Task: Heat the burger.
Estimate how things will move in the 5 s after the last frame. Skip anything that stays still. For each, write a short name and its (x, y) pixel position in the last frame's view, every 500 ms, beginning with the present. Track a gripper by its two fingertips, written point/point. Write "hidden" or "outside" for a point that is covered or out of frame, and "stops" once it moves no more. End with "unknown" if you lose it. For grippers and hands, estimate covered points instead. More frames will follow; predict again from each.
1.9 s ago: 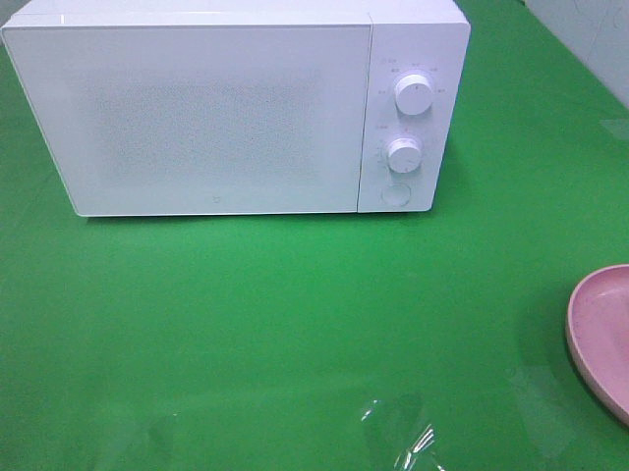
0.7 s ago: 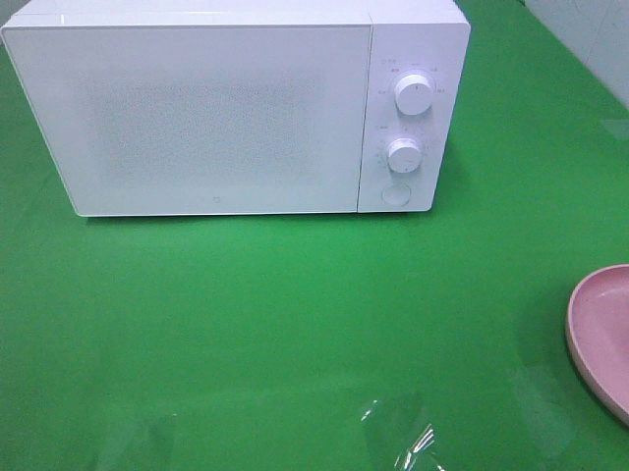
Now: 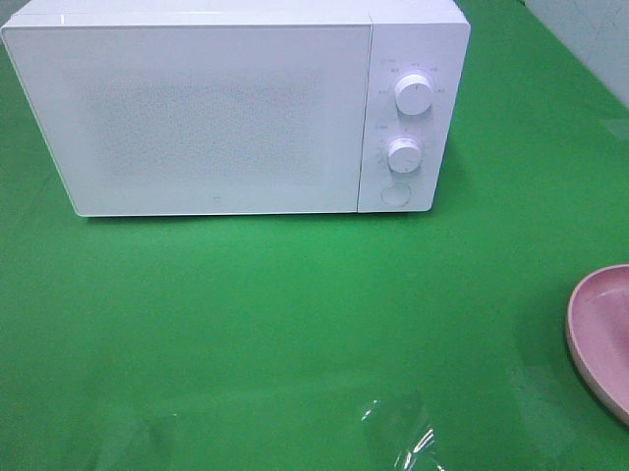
black robot gripper: outside outside outside (602, 155)/(609, 155) (526, 197)/(534, 197) (472, 210)/(480, 210) (469, 208)/(476, 211) (463, 207)/(465, 214) (442, 231)/(443, 237) (409, 226)/(410, 233) (403, 207)/(404, 213)

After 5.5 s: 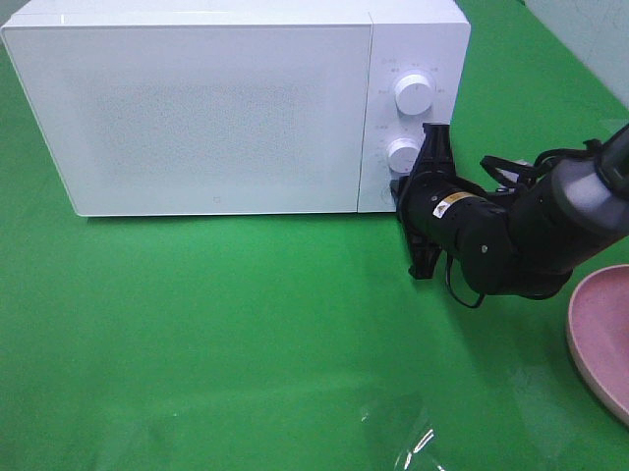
white microwave door: (200, 119) (200, 119) (200, 119) (200, 119) (175, 164) (132, 202) (105, 224) stops
black robot gripper: (397, 188)/(398, 194) (395, 189)/(396, 195) (394, 190)/(395, 196) (392, 190)/(393, 196) (392, 190)/(393, 196) (392, 190)/(393, 196) (394, 182)/(395, 187) (404, 216)/(406, 223) (398, 267)/(403, 273) (401, 320)/(409, 325) (445, 363)/(463, 363)

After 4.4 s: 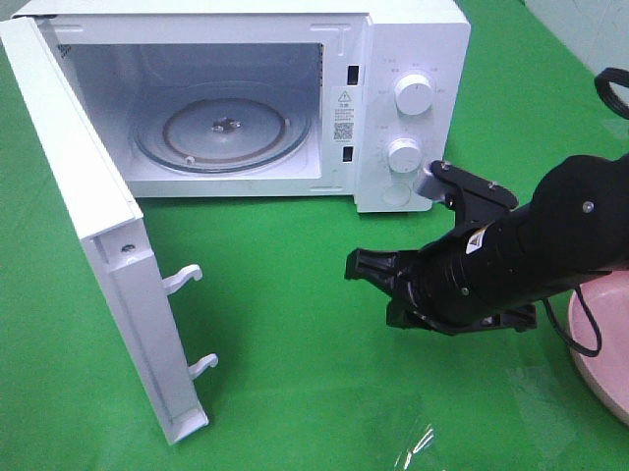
pink plate: (607, 339) (607, 339) (607, 339) (607, 339) (607, 339) (607, 339) (607, 339) (608, 339) (612, 342) (618, 339) (623, 327)
black robot gripper: (393, 308)/(400, 314) (433, 369)/(444, 371) (490, 337)/(536, 333) (553, 316)/(615, 307) (555, 316)/(621, 306) (548, 327)/(613, 318) (543, 341)/(605, 333) (545, 353)/(596, 344) (573, 356)/(591, 345) (590, 355)/(605, 343) (600, 337)/(613, 328)

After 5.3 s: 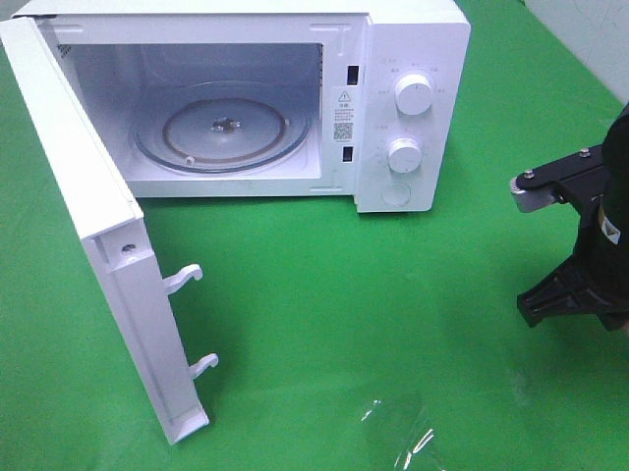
pink plate: (627, 319) (623, 319) (619, 348) (595, 348) (549, 300) (485, 262) (434, 266) (409, 271) (377, 264) (339, 250) (327, 227)
burger with lettuce: hidden hidden hidden hidden (558, 249) (477, 222) (409, 230) (376, 232) (341, 226) (304, 211) (293, 186)
black robot gripper: (611, 327)/(623, 317) (598, 337)/(611, 326) (585, 401)/(595, 389) (562, 422)/(570, 407) (537, 365)/(541, 350) (504, 322)/(506, 306) (475, 319)/(477, 304) (461, 319)/(463, 304) (442, 306)/(444, 291) (413, 286)/(415, 271) (398, 261)/(400, 246)

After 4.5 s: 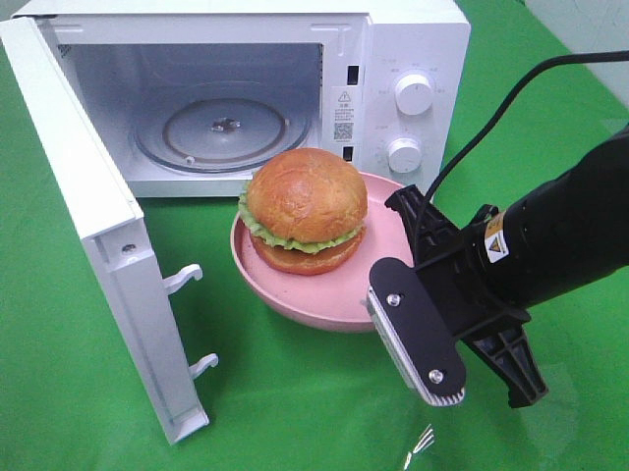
pink plate: (339, 250) (327, 227) (314, 203) (288, 193) (258, 182) (241, 176) (226, 157) (227, 141) (231, 133) (228, 129) (225, 126)
burger with lettuce: (304, 211) (293, 186) (282, 162) (258, 155) (229, 146) (215, 140) (203, 123) (204, 105) (205, 97) (204, 94) (202, 90)
black robot gripper: (413, 286)/(415, 271) (398, 261)/(400, 246) (382, 235)/(384, 222) (349, 225)/(351, 211) (313, 213)/(316, 200) (290, 207)/(292, 194) (268, 187)/(270, 175) (257, 171)/(259, 159) (251, 163)/(253, 151) (246, 159)/(248, 148) (241, 155)/(243, 144)

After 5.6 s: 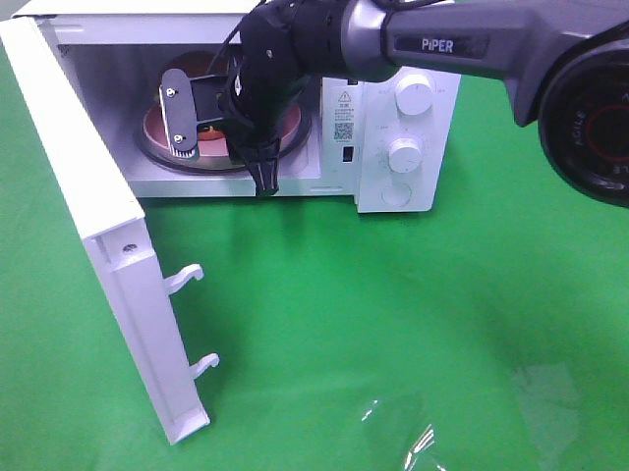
black robot gripper: (236, 155)/(238, 144) (235, 162)/(237, 132) (234, 170)/(237, 124) (258, 188)/(262, 126) (294, 214)/(299, 139) (377, 266)/(385, 196) (459, 318)/(470, 253) (509, 349)/(522, 287) outside outside outside

